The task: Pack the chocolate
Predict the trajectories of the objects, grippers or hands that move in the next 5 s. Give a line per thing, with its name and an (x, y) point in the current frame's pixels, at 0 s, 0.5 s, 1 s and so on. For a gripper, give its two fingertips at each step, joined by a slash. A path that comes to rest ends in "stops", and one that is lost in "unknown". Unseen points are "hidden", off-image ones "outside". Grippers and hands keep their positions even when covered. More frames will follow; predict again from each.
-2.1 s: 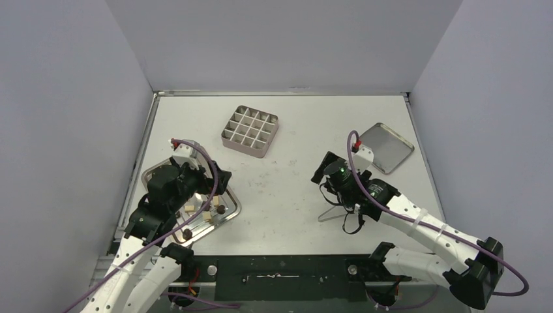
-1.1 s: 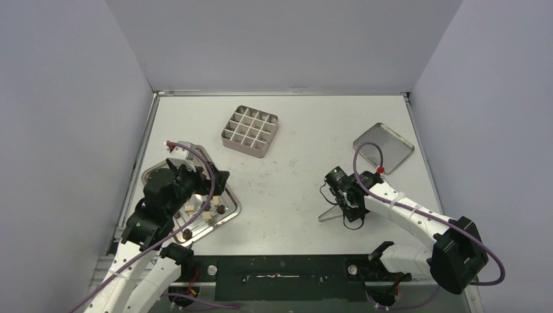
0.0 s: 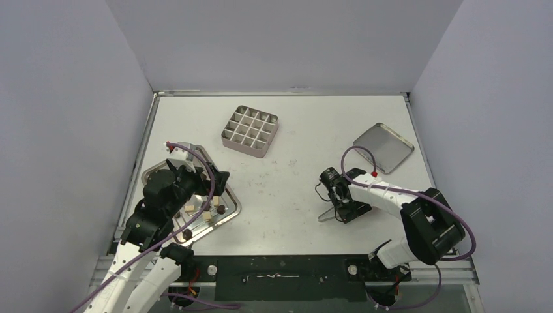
pink-tipped metal tongs: (345, 209) (347, 206) (341, 185) (309, 175) (272, 192) (255, 202) (245, 207) (234, 212) (232, 213) (232, 212) (239, 200)
round dark chocolate: (221, 209) (221, 209) (221, 209) (221, 209) (221, 209) (221, 209) (221, 209) (221, 209) (221, 209) (220, 207) (223, 192)
left gripper: (229, 173)/(221, 192) (229, 173)/(221, 192) (230, 173)/(222, 192) (234, 165)/(224, 184) (244, 160)/(231, 177) (227, 164)/(219, 182) (197, 165)/(198, 186) (166, 167)/(177, 191) (158, 167)/(171, 191) (161, 167)/(173, 191) (172, 167)/(182, 191)
right gripper: (343, 221)/(342, 203) (347, 216)/(342, 203) (336, 196)/(343, 192) (308, 189)/(319, 184) (279, 208)/(289, 199) (265, 216)/(271, 206) (254, 218)/(259, 209) (244, 221)/(247, 211) (241, 221)/(244, 212) (242, 220)/(244, 210) (247, 210)/(251, 201)

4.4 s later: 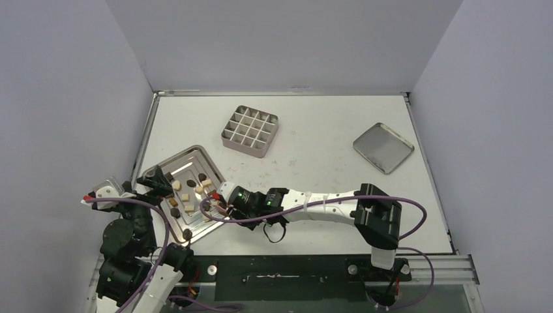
pink-tipped metal tongs: (232, 213) (237, 205) (255, 162) (266, 130) (261, 122) (258, 123) (256, 127) (255, 133) (250, 150) (240, 180) (235, 192)
round dark chocolate: (219, 208) (221, 198) (239, 147) (248, 110) (244, 105) (242, 107) hidden hidden hidden (242, 111) (242, 111)
left gripper: (159, 167)/(172, 191) (172, 167)/(181, 190) (176, 170)/(184, 194) (178, 171)/(185, 195) (179, 171)/(186, 195) (179, 171)/(186, 195) (179, 171)/(186, 195) (178, 171)/(185, 195) (177, 171)/(184, 195) stops
right gripper: (241, 220)/(244, 211) (245, 214)/(249, 205) (259, 173)/(266, 166) (267, 140)/(274, 135) (262, 133)/(270, 127) (258, 133)/(266, 127) (257, 137)/(265, 130) (256, 142)/(265, 136) (252, 160)/(260, 152) (245, 190)/(251, 180) (242, 201)/(247, 190)

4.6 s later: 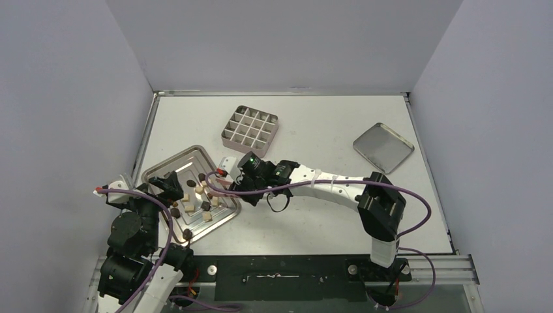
pink-tipped metal tongs: (238, 187) (234, 193) (231, 200) (230, 199) (229, 198) (227, 196) (225, 199) (223, 214) (224, 220) stops
right gripper: (244, 197)/(249, 187) (242, 202)/(246, 191) (239, 207)/(243, 196) (239, 206)/(242, 196) (238, 205)/(241, 195) (237, 204)/(240, 195) (234, 208)/(237, 198) (232, 221)/(234, 211) (232, 227)/(234, 217) stops

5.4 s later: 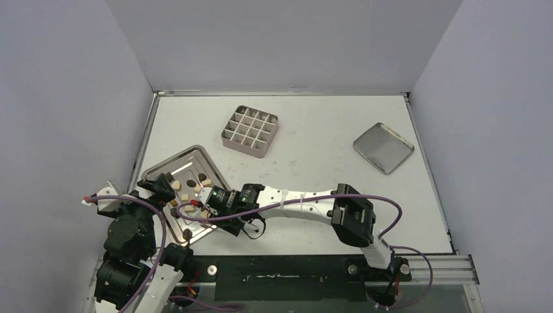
pink-tipped metal tongs: (227, 222) (227, 222) (226, 222) (226, 222) (228, 218) (236, 194) (249, 155) (265, 120) (267, 122) (267, 124) (266, 129)
square white chocolate: (205, 214) (205, 214) (203, 214) (203, 214) (205, 211) (215, 183) (230, 139) (250, 103) (253, 107) (253, 111) (253, 114)
right gripper: (232, 228)/(235, 220) (232, 228)/(235, 220) (231, 228)/(234, 220) (231, 228)/(233, 220) (234, 225)/(236, 217) (242, 203)/(247, 195) (254, 165)/(260, 158) (266, 131)/(274, 126) (268, 132)/(276, 126) (268, 132)/(276, 127) (266, 138)/(275, 131)

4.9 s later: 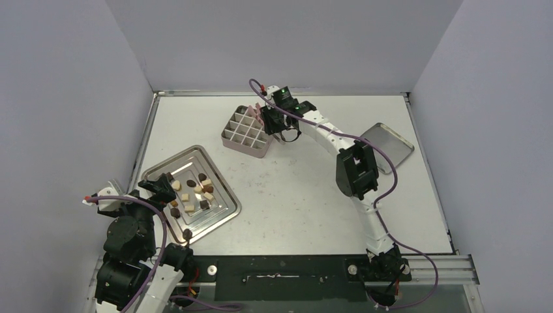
pink-tipped metal tongs: (268, 125) (256, 148) (236, 185) (227, 210) (227, 209) (228, 209) (232, 206) (254, 171) (268, 135) (278, 130) (278, 128)
square dark chocolate: (204, 205) (204, 205) (204, 205) (204, 205) (206, 204) (208, 203) (209, 198) (234, 159) (254, 119) (265, 115) (266, 113)
right gripper: (268, 133)/(276, 127) (259, 159)/(267, 151) (244, 195)/(250, 185) (236, 218)/(239, 207) (234, 216)/(237, 207) (234, 215)/(237, 207) (238, 212)/(242, 204) (258, 179)/(264, 171) (270, 145)/(278, 139) (278, 140)/(286, 134) (278, 138)/(286, 132)

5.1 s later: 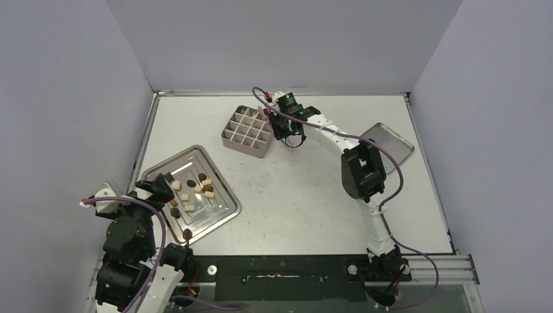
pink-tipped metal tongs: (277, 128) (275, 127) (258, 141) (233, 175) (231, 197) (233, 200) (234, 201) (234, 201) (233, 203) stops
right gripper: (277, 137)/(285, 131) (276, 137)/(284, 131) (261, 153)/(269, 145) (241, 186)/(247, 176) (239, 205)/(243, 195) (239, 207)/(243, 196) (239, 207)/(243, 198) (239, 208)/(243, 198) (238, 209)/(241, 199) stops

